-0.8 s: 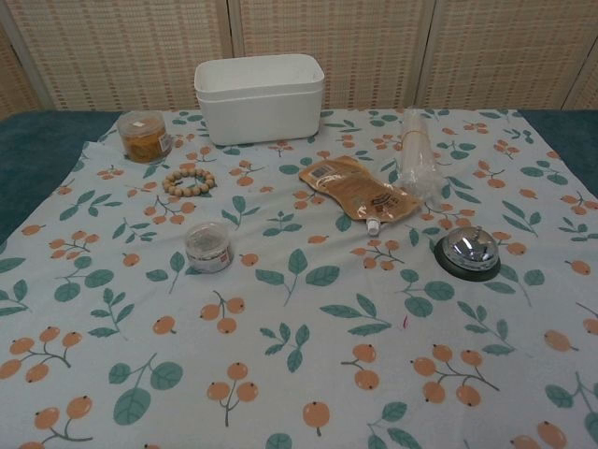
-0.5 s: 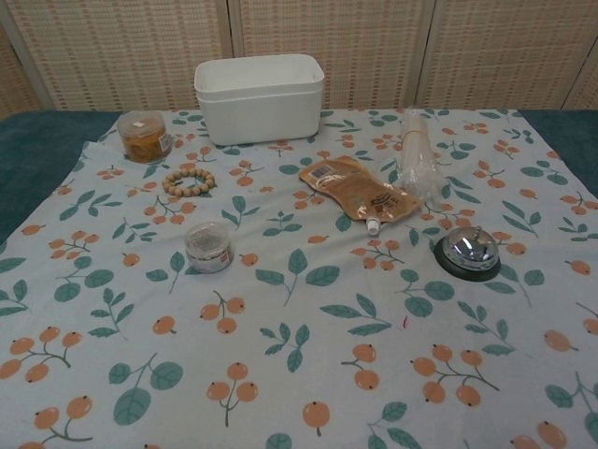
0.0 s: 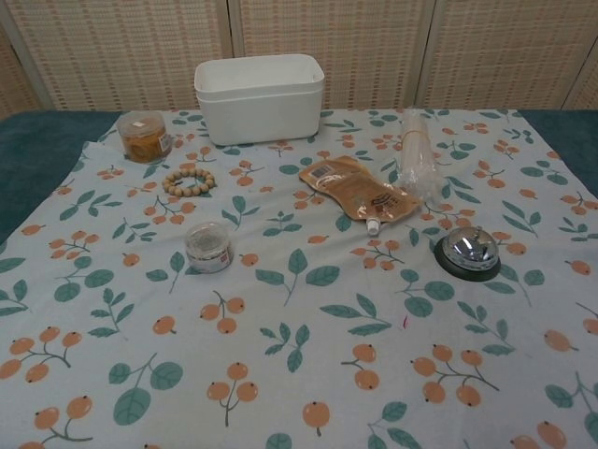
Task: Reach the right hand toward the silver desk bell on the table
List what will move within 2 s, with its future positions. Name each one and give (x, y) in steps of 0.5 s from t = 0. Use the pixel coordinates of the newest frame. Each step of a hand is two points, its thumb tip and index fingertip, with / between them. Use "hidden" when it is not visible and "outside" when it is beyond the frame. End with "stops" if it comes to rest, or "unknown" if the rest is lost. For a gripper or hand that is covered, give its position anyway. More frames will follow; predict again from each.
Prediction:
five-fingered robot hand: outside outside (504, 233)/(446, 204) (501, 228)/(443, 195) (523, 203)/(460, 168)

